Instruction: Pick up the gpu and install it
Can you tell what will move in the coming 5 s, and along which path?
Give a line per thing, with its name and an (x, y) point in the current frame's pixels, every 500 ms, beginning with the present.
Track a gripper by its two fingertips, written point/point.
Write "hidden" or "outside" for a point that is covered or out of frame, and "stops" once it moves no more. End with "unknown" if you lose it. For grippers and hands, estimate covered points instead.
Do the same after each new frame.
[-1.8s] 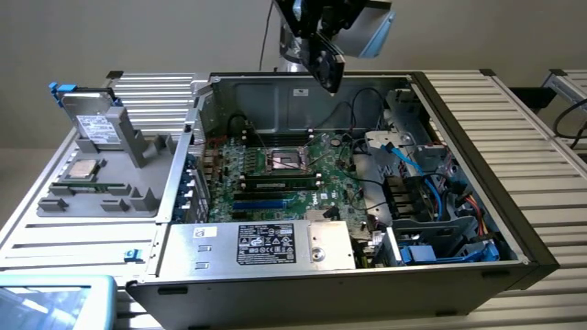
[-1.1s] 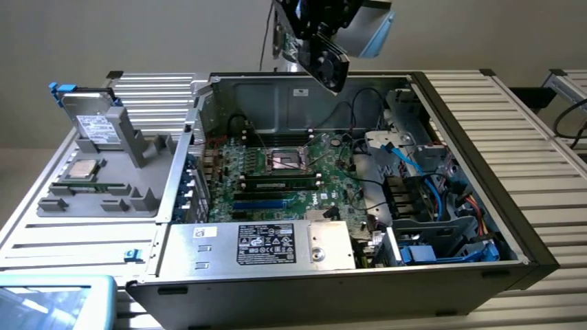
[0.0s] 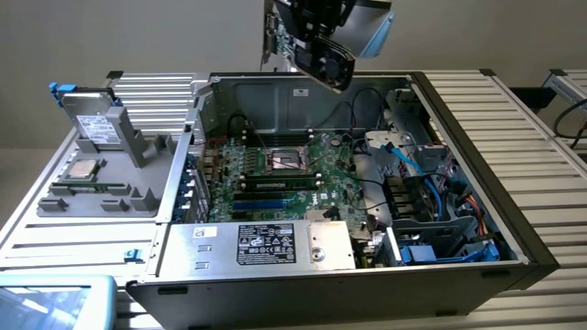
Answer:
green graphics card with black cooler: (314, 54) (312, 54) (311, 54) (310, 54) (308, 54) (307, 54) (306, 55) (306, 57) (305, 58) stops
gripper: (316, 57)/(306, 62) (315, 58)/(306, 62) (314, 58)/(306, 63) (313, 58)/(306, 64) (312, 59)/(307, 65) (312, 59)/(307, 66) (311, 60)/(308, 67) (311, 61)/(309, 68) (312, 62)/(312, 69) stops

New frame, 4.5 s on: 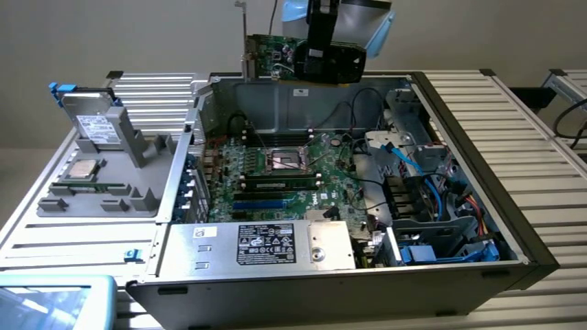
green graphics card with black cooler: (305, 60) (305, 62) (305, 65) (303, 68) (297, 71) (286, 73) (279, 77) (276, 82) (273, 87) (270, 92) (267, 97)
gripper: (312, 63)/(312, 70) (314, 65)/(314, 71) (315, 67)/(315, 74) (311, 70)/(312, 77) (306, 72)/(306, 79) (296, 76)/(296, 83) (285, 78)/(285, 85) (280, 81)/(280, 88) (277, 87)/(278, 94) (277, 93)/(278, 100) (276, 100)/(276, 108)

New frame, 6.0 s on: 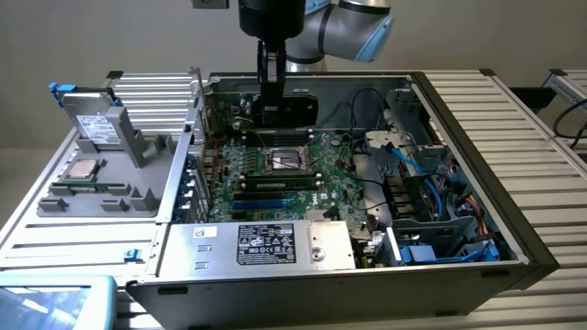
green graphics card with black cooler: (261, 109) (261, 116) (260, 123) (259, 129) (259, 136) (258, 143) (258, 151) (258, 158) (259, 165) (259, 171) (260, 175)
gripper: (271, 111)/(271, 119) (270, 117)/(270, 125) (269, 124)/(269, 132) (269, 131)/(269, 140) (268, 136)/(268, 145) (268, 143)/(268, 152) (267, 151)/(267, 160) (267, 159)/(268, 168) (268, 165)/(268, 174) (268, 171)/(268, 180) (268, 174)/(268, 184)

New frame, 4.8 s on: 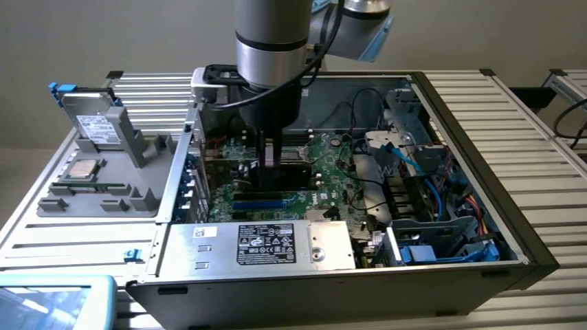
green graphics card with black cooler: (260, 174) (260, 177) (259, 179) (258, 180) (258, 182) (257, 184) (255, 185) stops
gripper: (268, 173)/(268, 182) (268, 176)/(268, 186) (267, 179)/(267, 189) (267, 179)/(267, 189) (266, 181)/(266, 190) (266, 183)/(266, 193) stops

